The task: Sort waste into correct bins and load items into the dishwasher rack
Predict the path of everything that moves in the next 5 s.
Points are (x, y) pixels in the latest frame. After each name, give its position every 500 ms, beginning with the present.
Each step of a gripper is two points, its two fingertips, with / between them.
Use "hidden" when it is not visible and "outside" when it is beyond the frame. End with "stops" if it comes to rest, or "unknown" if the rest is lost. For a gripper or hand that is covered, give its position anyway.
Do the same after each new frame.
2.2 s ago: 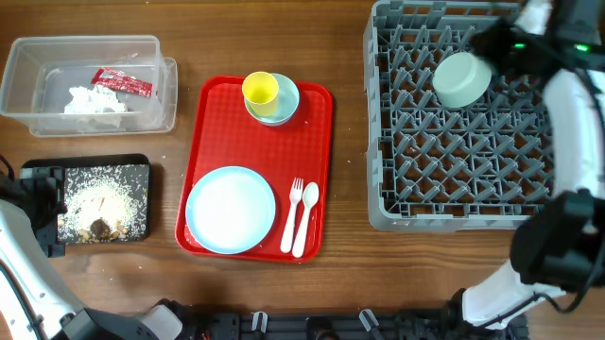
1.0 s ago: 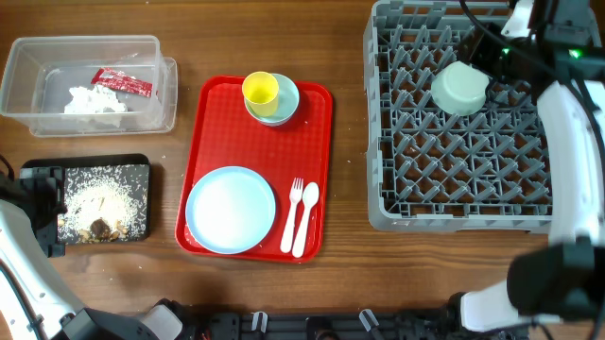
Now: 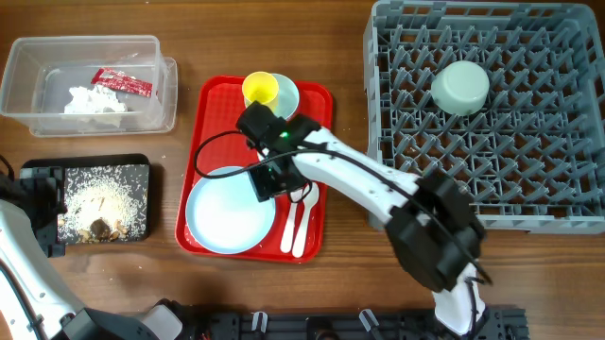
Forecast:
light blue plate: (231, 210) (231, 210) (234, 195) (355, 71) (436, 36) (439, 44) (428, 46) stops
robot's right gripper: (259, 195)/(278, 189) (261, 201)/(275, 196) (274, 192)/(274, 192) (411, 62)/(412, 63) (494, 48)/(495, 48) (490, 55)/(491, 56) (474, 58)/(475, 58) (402, 37)/(457, 52) (318, 155)/(345, 156) (286, 209)/(305, 209) (282, 215)/(298, 216)

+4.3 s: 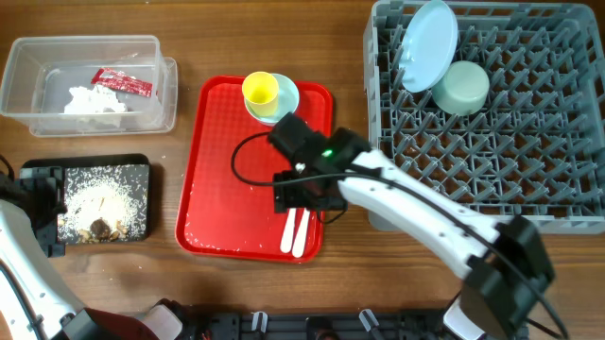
white plastic fork: (291, 215) (289, 213) (288, 210) (296, 184) (407, 130) (431, 144) (425, 150) (418, 152) (411, 154) stops
white plastic spoon: (305, 219) (306, 219) (307, 219) (307, 219) (307, 219) (307, 219) (307, 219) (307, 219) (307, 219) (315, 198) (326, 171)
robot's right gripper: (282, 203)/(320, 201) (283, 218)/(301, 218) (286, 217)/(299, 218) (292, 188)/(294, 188) (427, 107)/(429, 108) (434, 145)/(436, 145) (419, 144)/(434, 147) (327, 176)/(363, 174) (293, 208)/(318, 208) (297, 221)/(316, 222) (307, 218)/(310, 218)

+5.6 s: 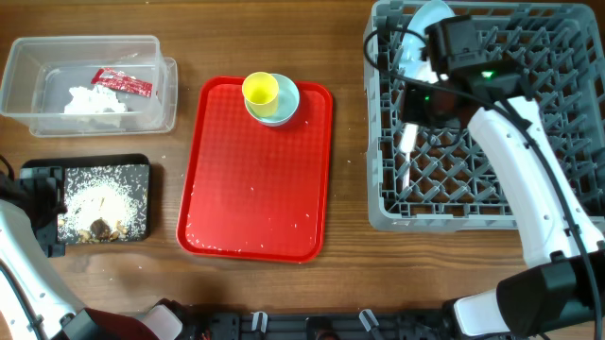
white plastic spoon: (413, 116) (414, 157) stops
yellow cup: (261, 93) (261, 93) (261, 93) (261, 93) hidden hidden hidden hidden (455, 100) (437, 125) (434, 131)
robot's right gripper: (415, 111)/(419, 112) (412, 141)/(449, 147) (343, 93)/(378, 98) (248, 87)/(285, 79) (221, 82)/(246, 70) (243, 92)/(249, 89) (251, 98)/(252, 98) (374, 24)/(375, 24) (463, 71)/(464, 71) (452, 117)/(452, 117) (449, 119)/(449, 119)

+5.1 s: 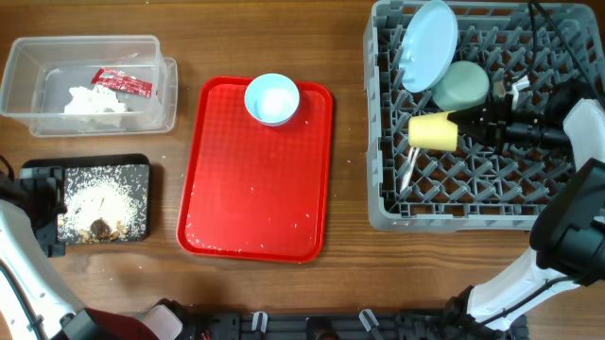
yellow cup: (434, 131) (454, 143) (458, 142) stops
light blue bowl: (272, 99) (272, 99) (272, 99) (272, 99) (272, 99) (272, 99) (275, 103) (296, 132) stops
robot's right gripper: (448, 118)/(448, 118) (474, 126)/(477, 132) (488, 120)/(500, 132) (471, 138)/(471, 139) (457, 109)/(459, 111) (268, 79)/(305, 68) (247, 133)/(278, 108) (260, 170)/(284, 145) (274, 160)/(281, 153) stops

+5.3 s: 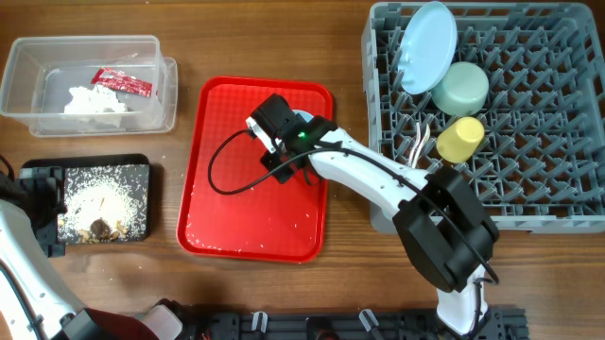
light blue bowl: (293, 135) (369, 112) (446, 89) (487, 95) (505, 119) (506, 119) (507, 120) (510, 127) (518, 145) (518, 149) (520, 153)
robot's right gripper: (277, 162)/(283, 157) (281, 159)/(281, 158) (352, 88)/(352, 88) (530, 87)/(530, 87) (513, 101)/(513, 101) (517, 110)/(517, 111) (524, 103)/(524, 104) (523, 106)/(523, 106) (561, 106)/(565, 141) (536, 119)/(536, 119) (532, 162)/(532, 163)

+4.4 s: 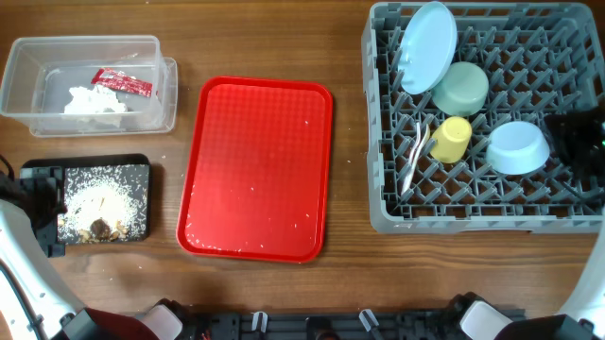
robot's right gripper: (547, 120)/(547, 122) (528, 155)/(528, 155) (524, 143)/(527, 147) (443, 180)/(480, 195) (448, 186)/(479, 217) (433, 173)/(478, 183) (411, 173)/(449, 168) (424, 173)/(468, 166) (451, 171)/(502, 174) stops

